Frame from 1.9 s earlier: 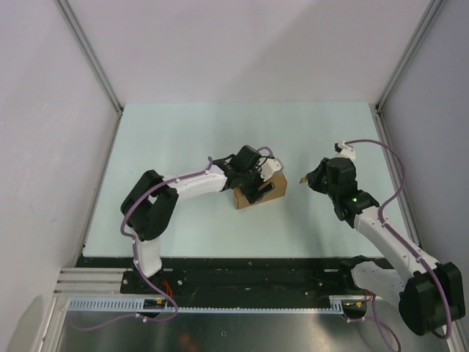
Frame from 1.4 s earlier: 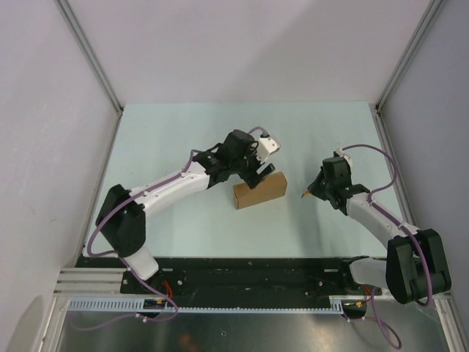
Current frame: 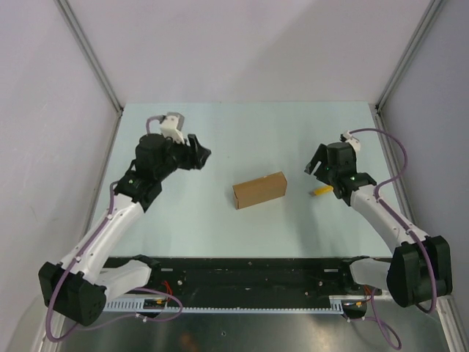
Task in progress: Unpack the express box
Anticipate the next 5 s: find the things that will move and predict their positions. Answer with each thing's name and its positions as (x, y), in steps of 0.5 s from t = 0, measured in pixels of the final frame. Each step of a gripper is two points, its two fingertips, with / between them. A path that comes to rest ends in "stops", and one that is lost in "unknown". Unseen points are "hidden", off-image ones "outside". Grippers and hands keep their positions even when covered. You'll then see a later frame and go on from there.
brown cardboard box: (260, 190) (260, 190) (261, 191) (257, 196) (250, 200) (247, 201) (248, 201) (246, 201) (242, 200) (237, 199) (235, 198)
robot's left gripper: (194, 148)/(210, 151) (242, 205)/(251, 214) (240, 211)/(248, 216) (230, 198)/(237, 200) (235, 179)/(244, 179) (229, 176)/(243, 177) (241, 189)/(256, 199) (241, 191)/(253, 199) (242, 198)/(255, 197) (224, 191)/(241, 188) (217, 189)/(232, 187)
robot's right gripper: (308, 166)/(326, 175) (279, 162)/(294, 167) (274, 169)/(287, 174) (271, 181)/(285, 185) (257, 204)/(271, 205) (261, 201)/(276, 204) (278, 197)/(292, 202) (282, 197)/(295, 202) (276, 197)/(290, 202) (272, 194)/(286, 199) (266, 193)/(281, 197)

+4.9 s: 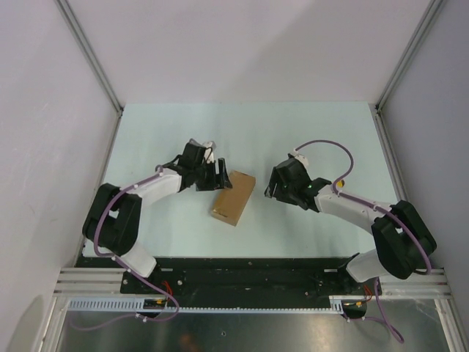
brown cardboard box: (234, 198) (241, 200) (249, 203) stops
robot's left gripper: (215, 188)/(231, 186) (228, 197)/(237, 192) (242, 202)/(250, 196) (238, 193)/(251, 187) (236, 190)/(244, 187) (234, 190)/(242, 187) (234, 193)/(242, 191) (233, 197)/(240, 195) (232, 201)/(239, 200) stops
robot's right gripper: (266, 192)/(282, 197) (260, 188)/(275, 192) (260, 184)/(273, 187) (262, 172)/(276, 174) (252, 192)/(272, 191) (250, 196)/(270, 196) stops

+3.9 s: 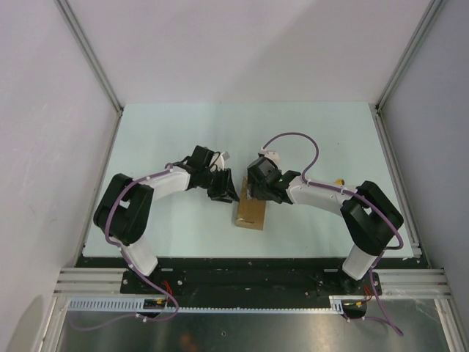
brown cardboard box: (252, 203) (252, 203) (252, 203) (251, 203) (248, 202) (248, 202) (248, 202) (247, 202) (246, 202) (243, 193) (238, 193)
robot's left gripper: (232, 201)/(239, 200) (233, 202)/(238, 201) (234, 202)/(237, 202) (233, 202)/(235, 201) (223, 203)/(230, 202) (224, 200)/(232, 199) (226, 204)/(229, 203) (228, 202)/(235, 201) (233, 201)/(233, 201) (228, 192)/(228, 192) (224, 192)/(224, 192)
robot's right gripper: (251, 194)/(267, 195) (251, 194)/(267, 195) (251, 194)/(267, 195) (251, 194)/(267, 195) (251, 194)/(267, 194) (251, 194)/(267, 194) (251, 194)/(266, 195) (250, 194)/(266, 194) (249, 193)/(268, 194) (256, 185)/(276, 185) (241, 189)/(261, 186)

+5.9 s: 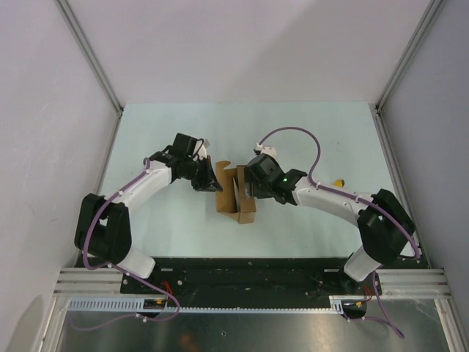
white tube with green cap: (238, 196) (246, 196) (242, 193) (242, 191) (242, 192) (239, 194) (238, 194) (238, 195) (240, 194) (242, 189) (250, 176)
robot's left gripper: (221, 190)/(221, 190) (221, 186)/(221, 186) (219, 180)/(219, 180) (220, 178)/(220, 178) (220, 178)/(220, 178) stops
robot's right gripper: (248, 191)/(265, 190) (261, 188)/(279, 189) (266, 193)/(282, 194) (253, 175)/(265, 176) (242, 191)/(251, 191) (235, 192)/(250, 192) (236, 191)/(247, 190) (236, 191)/(246, 190) (238, 189)/(243, 189) (242, 179)/(242, 179) (249, 162)/(249, 162)

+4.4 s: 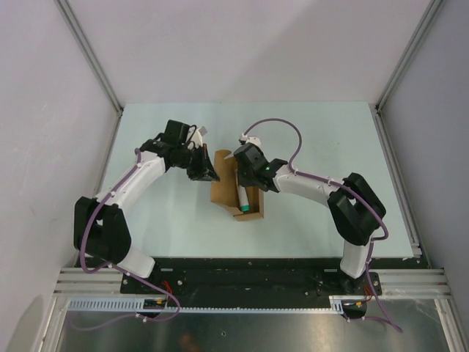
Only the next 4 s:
brown cardboard box: (237, 187) (239, 188) (234, 190) (233, 186) (233, 181) (232, 177) stops
white tube with green cap: (242, 191) (247, 178) (274, 164) (282, 170) (284, 181) (287, 192) stops
robot's left gripper: (219, 179)/(219, 179) (218, 181)/(218, 181) (213, 183)/(213, 183) (200, 172)/(200, 172) (199, 165)/(205, 163) (192, 156)/(212, 152) (168, 141)/(193, 136) (123, 155)/(151, 144) (123, 157)/(152, 148)
robot's right gripper: (241, 179)/(241, 179) (248, 166)/(248, 166) (275, 145)/(275, 145) (289, 178)/(289, 178) (282, 183)/(285, 184) (275, 173)/(293, 177) (298, 151)/(321, 160) (352, 138)/(375, 156) (408, 148)/(426, 172)

